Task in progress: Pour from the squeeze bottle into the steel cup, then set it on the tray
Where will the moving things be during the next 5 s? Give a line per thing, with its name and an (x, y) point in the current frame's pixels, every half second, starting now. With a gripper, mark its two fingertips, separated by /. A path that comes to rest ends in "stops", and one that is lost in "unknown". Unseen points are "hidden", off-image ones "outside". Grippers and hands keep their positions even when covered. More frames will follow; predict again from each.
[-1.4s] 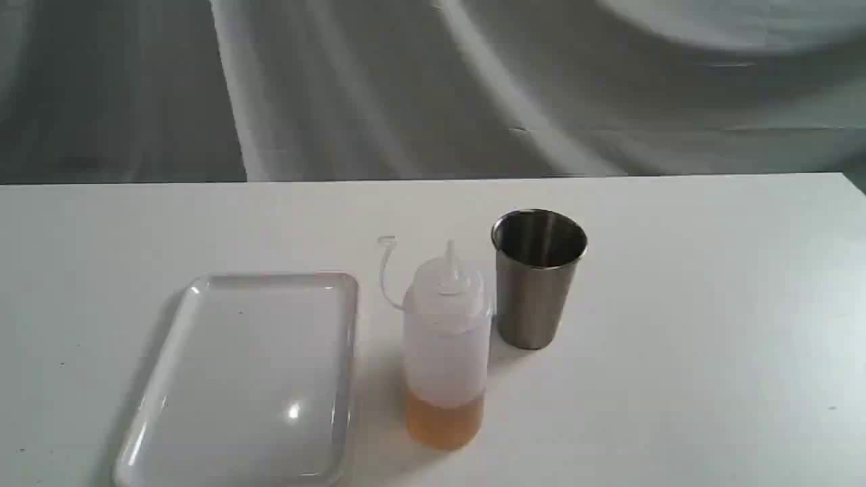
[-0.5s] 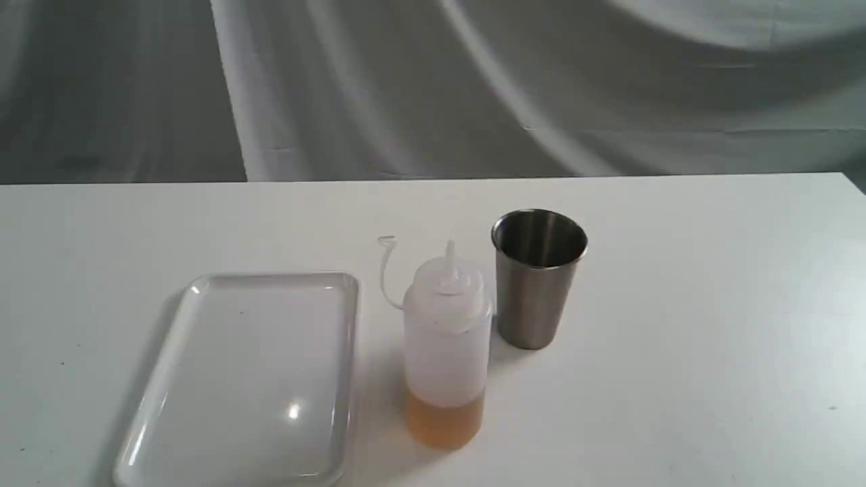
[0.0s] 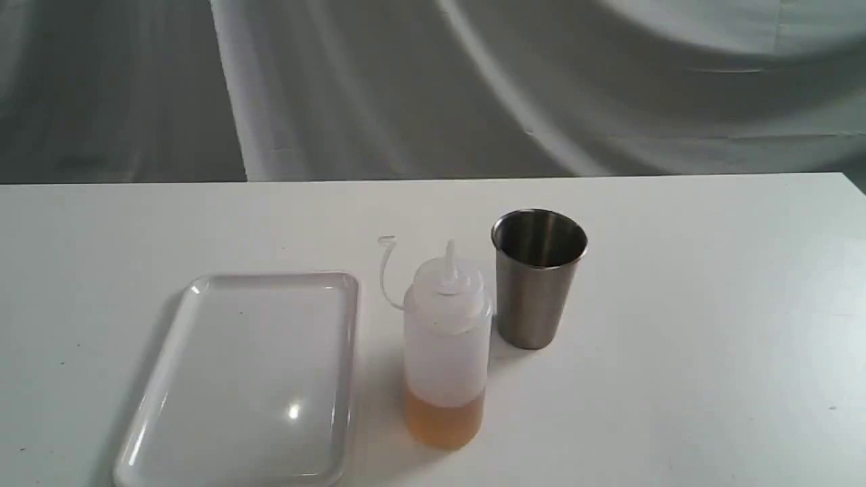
robot's right gripper: outside outside outside outside (753, 236)/(753, 236) (602, 362)/(602, 362) (545, 275)/(545, 275) (542, 213)/(542, 213) (639, 140)/(639, 140) (566, 282)/(566, 282) (551, 389)/(551, 389)

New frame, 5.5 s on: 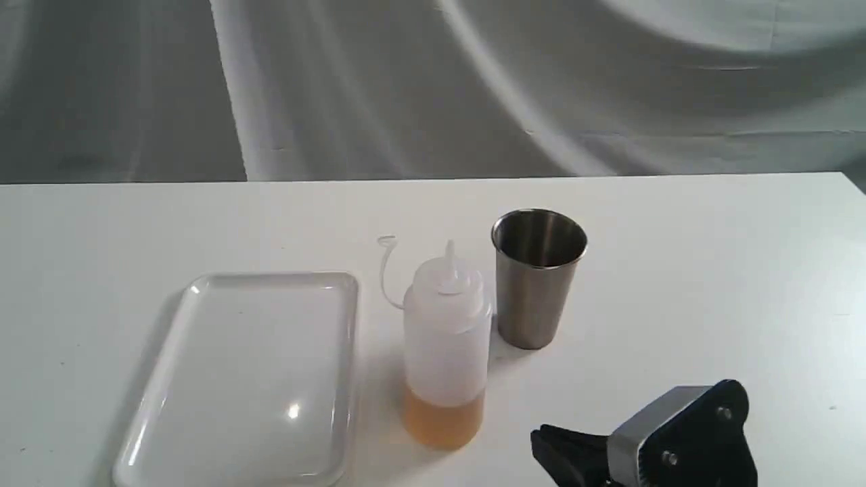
robot's right gripper: (542, 441)/(543, 440) (485, 457)/(576, 402) (476, 475)/(567, 403) (442, 402)/(537, 345) (424, 392)/(517, 342) (409, 364)/(503, 317) (408, 367)/(502, 323) (392, 360)/(485, 321) (388, 356)/(480, 320) (407, 350)/(476, 323) (405, 351)/(473, 322)

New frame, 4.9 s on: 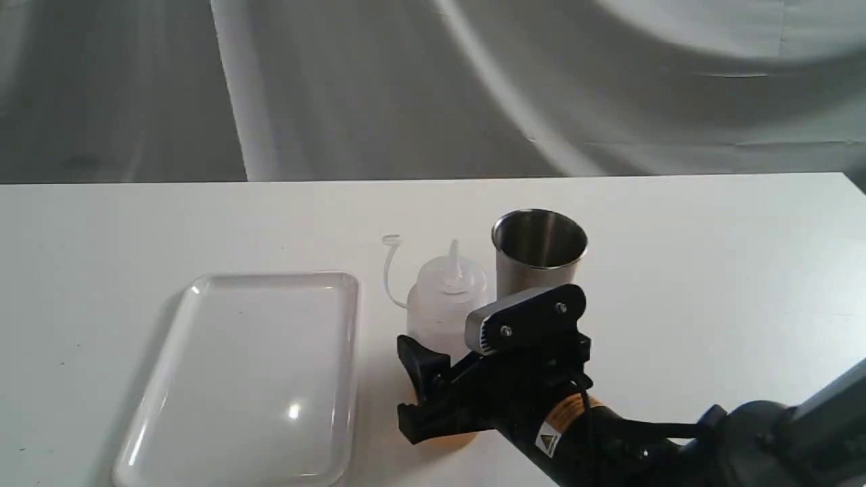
translucent squeeze bottle with amber liquid: (448, 350) (433, 318) (444, 244) (515, 148) (608, 126) (656, 111) (695, 112) (715, 136) (735, 160) (731, 172) (712, 150)
robot's right gripper: (407, 350)/(475, 322) (388, 326)/(456, 285) (386, 262)/(460, 218) (443, 161)/(531, 124) (544, 133)/(642, 96) (596, 103)/(695, 80) (642, 109)/(730, 81) (687, 132)/(768, 78) (682, 174)/(738, 103) (690, 199)/(730, 124) (673, 178)/(705, 104)

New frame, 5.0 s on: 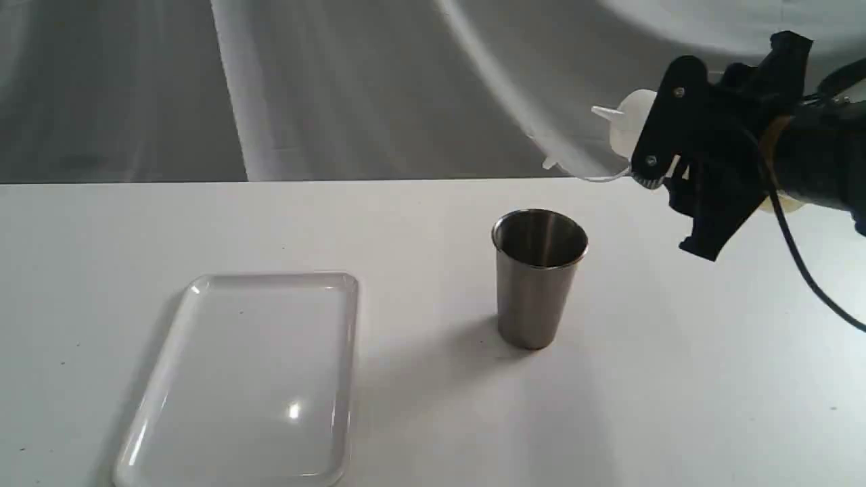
translucent squeeze bottle with amber liquid: (712, 150) (708, 159) (702, 146) (694, 129) (687, 115) (680, 102) (675, 101) (675, 101) (671, 102) (664, 104) (663, 107)
robot's right gripper: (673, 178)/(705, 104) (683, 192)/(695, 116) (678, 150)/(685, 71) (671, 172)/(666, 98) (676, 169)/(659, 99) (665, 137)/(647, 66) (664, 143)/(641, 76) (665, 142)/(635, 78) (661, 143)/(627, 82) stops

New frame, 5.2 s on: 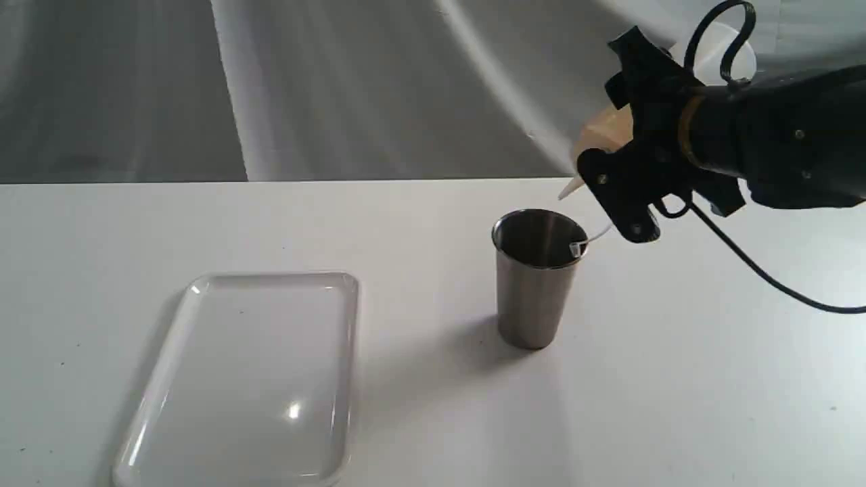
translucent squeeze bottle with amber liquid: (662, 110) (670, 80) (693, 16) (680, 0) (603, 0) (475, 19) (354, 61) (271, 111) (219, 161) (208, 216) (208, 265)
robot's right gripper: (657, 146)/(619, 88) (654, 115)/(647, 40) (653, 38)/outside outside outside outside (318, 64)/(388, 38) (212, 76)/(284, 45) (173, 157)/(243, 128) (162, 221)/(229, 184) (164, 269)/(229, 233)

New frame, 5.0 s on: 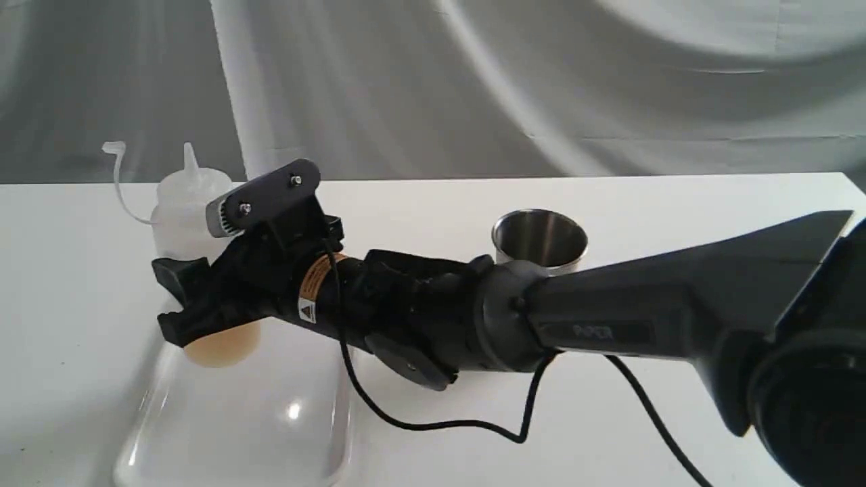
translucent squeeze bottle with amber liquid: (208, 265) (226, 291) (238, 298) (237, 301) (234, 303) (231, 306) stops
robot's right gripper: (164, 269)/(229, 233) (184, 295)/(245, 257) (200, 305)/(260, 268) (200, 304)/(260, 269) (193, 307)/(254, 272) (182, 308)/(260, 265) (167, 313)/(250, 272) (162, 323)/(259, 274) (172, 329)/(274, 275) (181, 359)/(289, 292) (145, 405)/(279, 306)

